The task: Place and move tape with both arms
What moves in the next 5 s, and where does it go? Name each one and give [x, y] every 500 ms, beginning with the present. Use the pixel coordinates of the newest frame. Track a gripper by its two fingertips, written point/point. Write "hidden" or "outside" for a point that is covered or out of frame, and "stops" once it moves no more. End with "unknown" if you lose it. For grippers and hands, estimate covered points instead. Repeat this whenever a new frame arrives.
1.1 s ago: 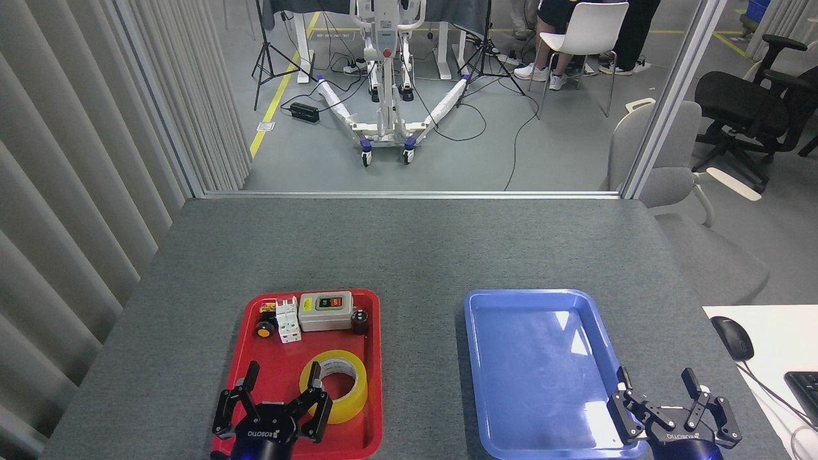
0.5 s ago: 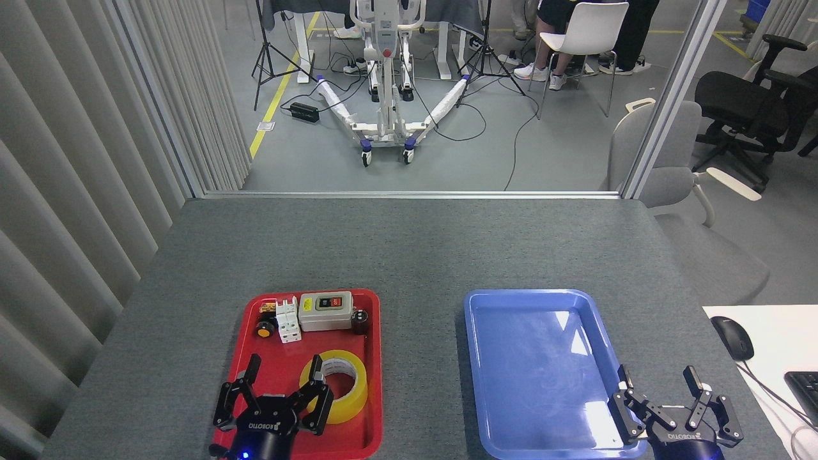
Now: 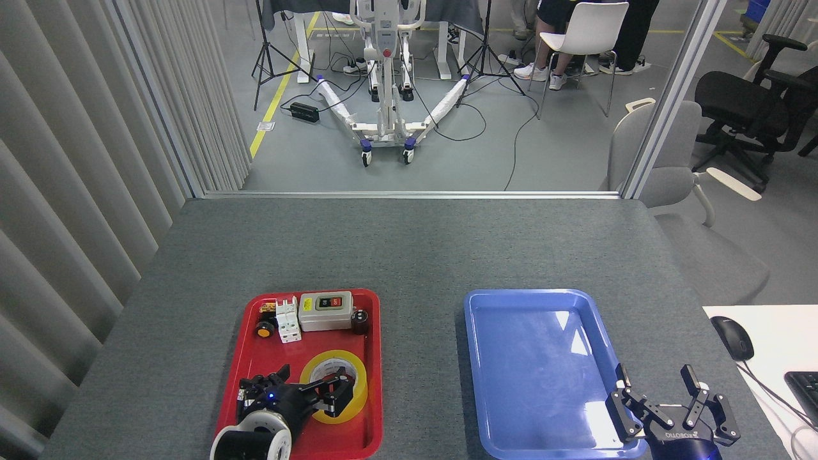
yellow tape roll: [334, 386] [334, 386] [333, 386] [331, 383] [342, 372] [418, 394] [470, 431] [468, 440] [464, 438] [459, 435] [452, 433]
robot's left gripper: [289, 368]/[340, 370] [292, 378]/[341, 375] [289, 381]/[325, 376] [310, 377]/[310, 377] [308, 366]/[308, 366] [423, 406]/[423, 406] [465, 447]/[465, 447] [463, 456]/[463, 456] [459, 451]/[459, 451] [456, 448]/[456, 448] [449, 444]/[449, 444]
robot's right gripper: [682, 366]/[621, 366] [682, 367]/[621, 366] [682, 368]/[621, 368] [682, 369]/[621, 368] [682, 367]/[621, 366] [666, 363]/[607, 365] [586, 377]/[549, 418] [541, 396]/[518, 457] [478, 389]/[457, 443] [459, 394]/[448, 421] [449, 407]/[441, 426]

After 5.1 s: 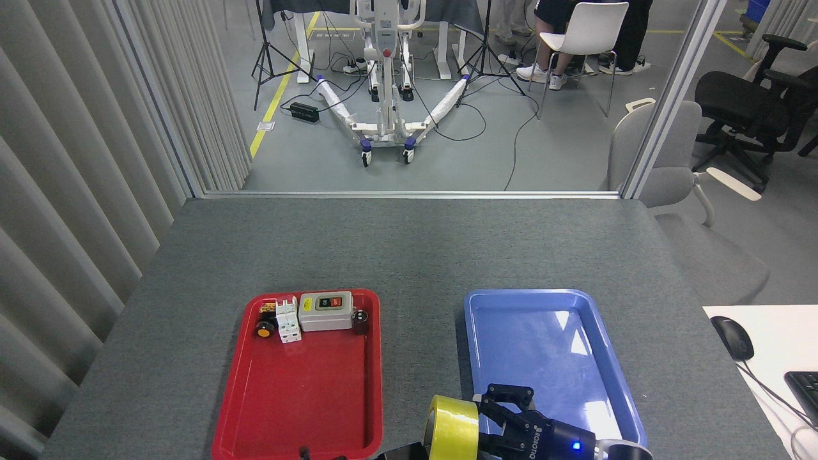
yellow tape roll: [451, 433] [450, 438] [451, 434] [493, 390] [562, 358] [589, 380] [578, 367] [568, 355] stops
robot's left gripper: [448, 444]/[448, 444] [424, 447]/[436, 432] [408, 430]/[418, 415] [321, 385]/[363, 396] [284, 357]/[339, 360] [275, 349]/[331, 352] [266, 347]/[323, 350] [265, 340]/[322, 343] [257, 334]/[315, 337] [257, 333]/[314, 337] [256, 324]/[314, 327]
robot's right gripper: [448, 407]/[442, 425] [448, 412]/[443, 426] [446, 411]/[442, 425] [504, 348]/[496, 359] [601, 351]/[589, 350] [623, 388]/[611, 385] [609, 378]/[591, 374] [603, 361]/[578, 356] [616, 325]/[574, 322] [649, 342]/[588, 342] [663, 370]/[601, 373]

